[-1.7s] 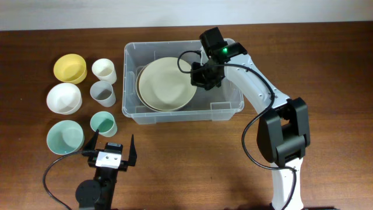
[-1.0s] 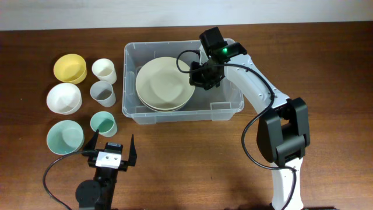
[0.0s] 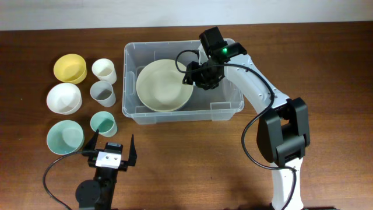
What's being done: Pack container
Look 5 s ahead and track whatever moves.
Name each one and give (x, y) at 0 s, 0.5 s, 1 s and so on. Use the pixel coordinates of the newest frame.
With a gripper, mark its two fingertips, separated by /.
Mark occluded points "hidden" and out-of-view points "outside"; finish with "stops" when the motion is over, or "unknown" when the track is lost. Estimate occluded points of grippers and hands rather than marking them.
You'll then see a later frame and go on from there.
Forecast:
robot's left gripper: (98, 132)/(131, 136) (98, 132)/(131, 136) (98, 132)/(131, 136) (98, 132)/(131, 136) (98, 132)/(131, 136) (98, 132)/(131, 136) (107, 131)/(139, 139) (98, 107)/(134, 120) (56, 98)/(96, 93) (35, 132)/(64, 108) (32, 152)/(54, 125)
robot's right gripper: (184, 82)/(196, 85) (208, 56)/(223, 60) (303, 36)/(327, 47) (319, 111)/(350, 129) (328, 128)/(351, 154) stops

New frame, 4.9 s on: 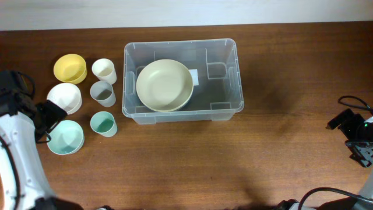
mint green bowl: (65, 137) (65, 137) (65, 137) (65, 137) (65, 137) (66, 137) (66, 137) (65, 132) (60, 107) (111, 66) (188, 61)
robot's left gripper: (32, 148)/(56, 121) (37, 153)/(56, 126) (52, 167)/(68, 141) (52, 169)/(66, 142) (52, 165)/(65, 140) (56, 167)/(69, 142) (60, 160)/(66, 148) (63, 153)/(63, 153) (32, 127)/(32, 127) (107, 71)/(107, 71) (192, 68)/(192, 68)

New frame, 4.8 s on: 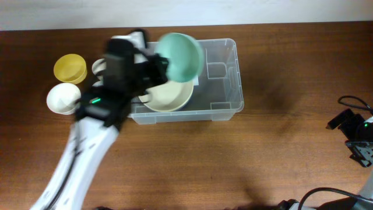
mint green bowl: (180, 57) (197, 66) (212, 75) (211, 86) stops
robot's left gripper: (169, 63)/(169, 63) (195, 71)/(195, 71) (197, 77)/(199, 77) (195, 77)/(201, 76) (187, 70)/(201, 68) (70, 59)/(99, 40) (54, 96)/(75, 74) (38, 120)/(53, 95) (52, 130)/(67, 107) (58, 118)/(60, 114) (51, 117)/(51, 117)

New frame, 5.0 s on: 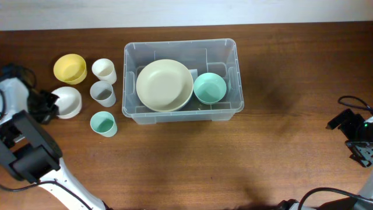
white bowl: (65, 103) (24, 81) (113, 38) (204, 54) (217, 70) (212, 81) (211, 82) (210, 85) stops
robot's left gripper: (54, 117)/(54, 117) (10, 110)/(10, 110) (102, 41)/(102, 41) (202, 60)/(202, 60) (200, 78)/(200, 78) (197, 82)/(197, 82) (195, 83)/(196, 83) (193, 83)/(198, 83) (183, 59)/(202, 58) (69, 49)/(97, 32) (43, 71)/(61, 48)

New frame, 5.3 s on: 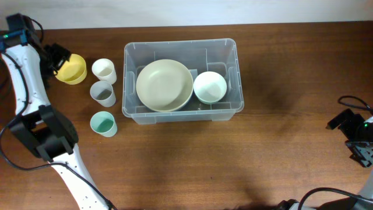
yellow bowl: (70, 69) (70, 69) (70, 70) (66, 76) (52, 74) (59, 30) (156, 45) (209, 67) (211, 79) (210, 84) (210, 86)
robot's left gripper: (50, 83)/(66, 60) (53, 92)/(68, 70) (58, 99)/(72, 78) (64, 88)/(64, 88) (28, 97)/(28, 97) (32, 46)/(32, 46) (164, 52)/(164, 52) (199, 72)/(199, 72) (197, 80)/(197, 80) (194, 82)/(200, 82) (182, 69)/(202, 68)

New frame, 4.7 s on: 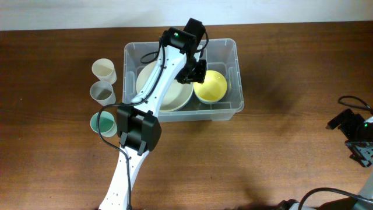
grey cup: (103, 94) (103, 94) (103, 94) (103, 94) (103, 94) (103, 94) (103, 95) (73, 92) (43, 89) (85, 44) (162, 63)
robot's left gripper: (191, 82)/(203, 82) (157, 52)/(185, 49) (80, 46)/(111, 35) (63, 99)/(90, 83) (71, 98)/(97, 85) (77, 102)/(104, 92) (90, 103)/(96, 101) (80, 109)/(80, 109) (32, 97)/(33, 97) (83, 53)/(83, 53) (160, 68)/(160, 68)

